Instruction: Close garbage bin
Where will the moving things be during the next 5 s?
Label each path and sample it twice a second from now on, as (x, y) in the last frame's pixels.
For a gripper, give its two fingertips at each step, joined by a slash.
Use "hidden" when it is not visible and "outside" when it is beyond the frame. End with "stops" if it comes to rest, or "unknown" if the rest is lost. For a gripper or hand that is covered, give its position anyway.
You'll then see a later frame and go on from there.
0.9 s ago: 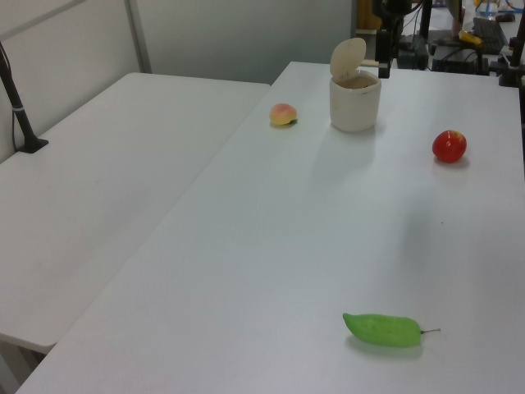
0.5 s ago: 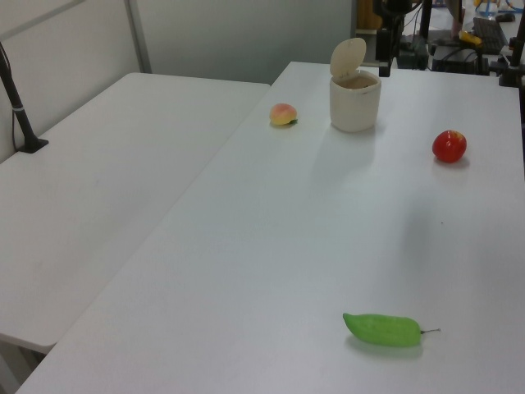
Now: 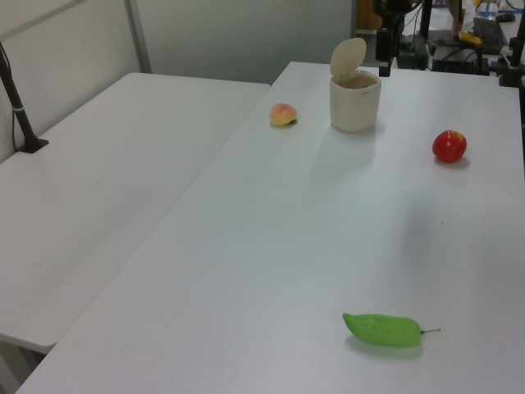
white garbage bin lid: (348, 58) (348, 58) (348, 58) (348, 58) (348, 58) (348, 58) (348, 58) (348, 58) (348, 58) (351, 64) (354, 73)
gripper: (393, 57)/(384, 76) (393, 57)/(384, 75) (392, 61)/(385, 76) (389, 73)/(389, 74) (390, 64)/(390, 64) (380, 44)/(379, 44) (368, 26)/(367, 26) (353, 20)/(353, 20) (347, 34)/(346, 34) (351, 53)/(351, 53) (360, 67)/(360, 67)

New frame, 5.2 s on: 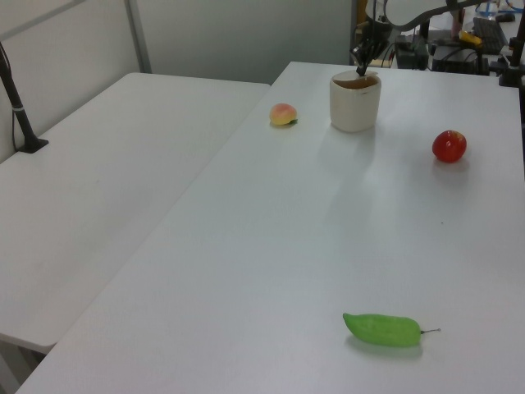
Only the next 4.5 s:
gripper: (361, 73)/(360, 73) (362, 81)/(361, 81) (362, 83)/(362, 83) (362, 83)/(361, 83) (362, 83)/(361, 83) (359, 79)/(359, 79) (350, 71)/(350, 72) (372, 78)/(372, 78) (389, 66)/(387, 72) (395, 55)/(389, 73)

